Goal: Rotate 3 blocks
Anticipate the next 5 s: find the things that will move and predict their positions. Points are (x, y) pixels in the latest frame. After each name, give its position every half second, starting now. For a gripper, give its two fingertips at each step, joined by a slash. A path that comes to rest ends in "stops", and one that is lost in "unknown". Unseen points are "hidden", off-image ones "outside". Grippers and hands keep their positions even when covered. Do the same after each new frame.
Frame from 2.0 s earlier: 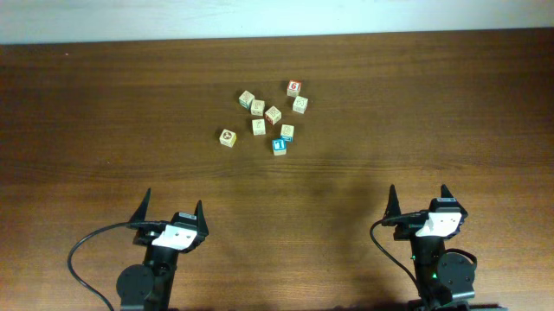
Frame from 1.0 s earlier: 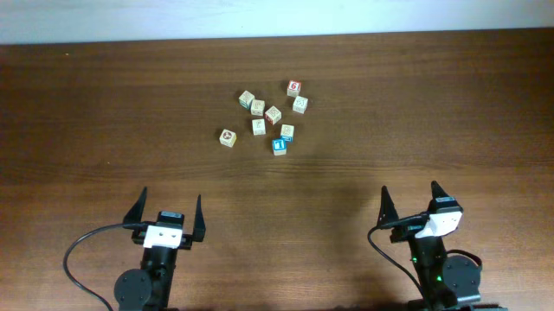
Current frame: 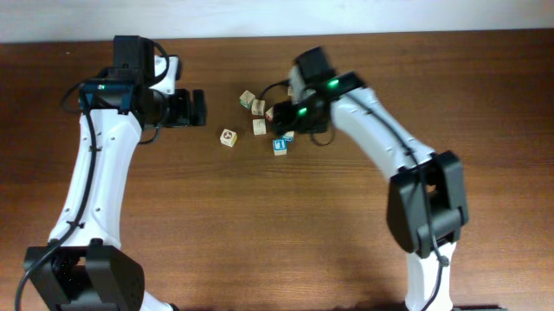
wooden block with blue number face: (279, 147) hidden (284, 185) (284, 185) (284, 185) (284, 185) (284, 185) (284, 185) (284, 185) (294, 186) (297, 186)
pale wooden block with blue side: (287, 132) hidden hidden hidden hidden (299, 181) (299, 181) (299, 181) (299, 181) (306, 181) (310, 180)
pale wooden block with red side: (273, 115) hidden hidden hidden hidden (273, 115) (273, 115) (272, 132) (264, 174) (275, 186) (277, 185)
left gripper: (203, 91)/(205, 124) (180, 85)/(190, 116) stops
right gripper: (276, 133)/(275, 111) (268, 154)/(288, 154) (267, 164)/(299, 164) (274, 167)/(304, 167) (280, 170)/(308, 170) (287, 173)/(312, 173) (273, 131)/(292, 136) (265, 130)/(280, 133) (256, 171)/(272, 168) (263, 186)/(283, 182) (293, 169)/(318, 167)

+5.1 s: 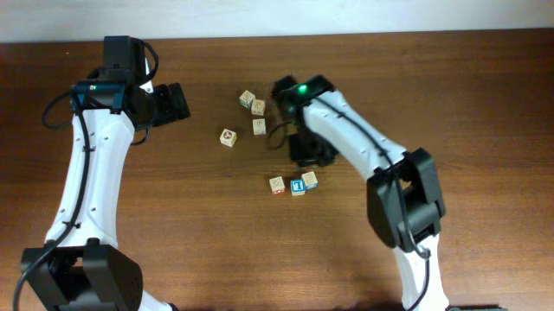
wooden block with blue number face: (298, 187) (286, 193) hidden hidden (281, 185) (281, 184) hidden hidden hidden (281, 180) (282, 180)
pale wooden block with blue side: (310, 180) (297, 187) hidden hidden hidden hidden hidden hidden hidden (294, 180) (295, 180)
left gripper: (180, 85)/(190, 116) (180, 85)/(190, 116) (180, 85)/(190, 116) (180, 85)/(190, 116) (180, 85)/(190, 116) (180, 85)/(190, 116) (180, 85)/(190, 116) (180, 85)/(190, 116) (180, 84)/(190, 115) (193, 100)/(201, 126) (247, 176)/(248, 180)
right gripper: (299, 164)/(325, 162) (306, 185)/(313, 184) (290, 193)/(297, 192) (275, 200)/(282, 200) (299, 194)/(305, 193) (291, 192)/(297, 192) (287, 194)/(293, 193) (284, 195)/(290, 194) (294, 183)/(299, 181) (333, 160)/(333, 154) (319, 179)/(319, 175)

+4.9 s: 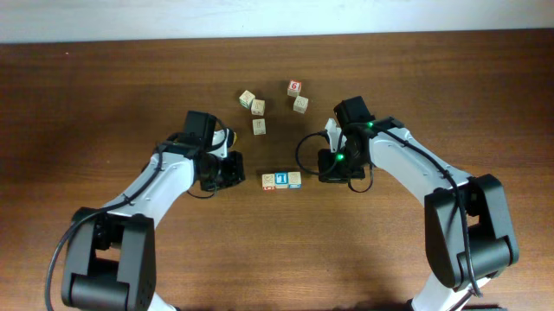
wooden block with blue number face: (281, 180) (285, 181) (285, 181) (283, 181) (274, 180) (269, 185) stops
pale wooden block with blue side: (294, 180) (298, 180) (298, 180) (296, 181) (286, 177) (272, 181) stops
left gripper: (243, 175)/(244, 180) (264, 179)/(264, 183) (264, 179)/(264, 183) (262, 179)/(262, 183) (258, 181)/(258, 185) (259, 181)/(258, 186) (223, 126)/(224, 149) (177, 97)/(181, 129) (158, 90)/(164, 124) (158, 90)/(164, 124) (167, 132)/(173, 171)
right gripper: (319, 179)/(319, 175) (319, 179)/(319, 175) (305, 181)/(305, 177) (305, 180)/(305, 175) (293, 176)/(292, 171) (275, 179)/(273, 175) (292, 156)/(291, 150) (371, 180)/(364, 141) (416, 149)/(483, 137) (390, 179)/(445, 168) (379, 191)/(429, 181)

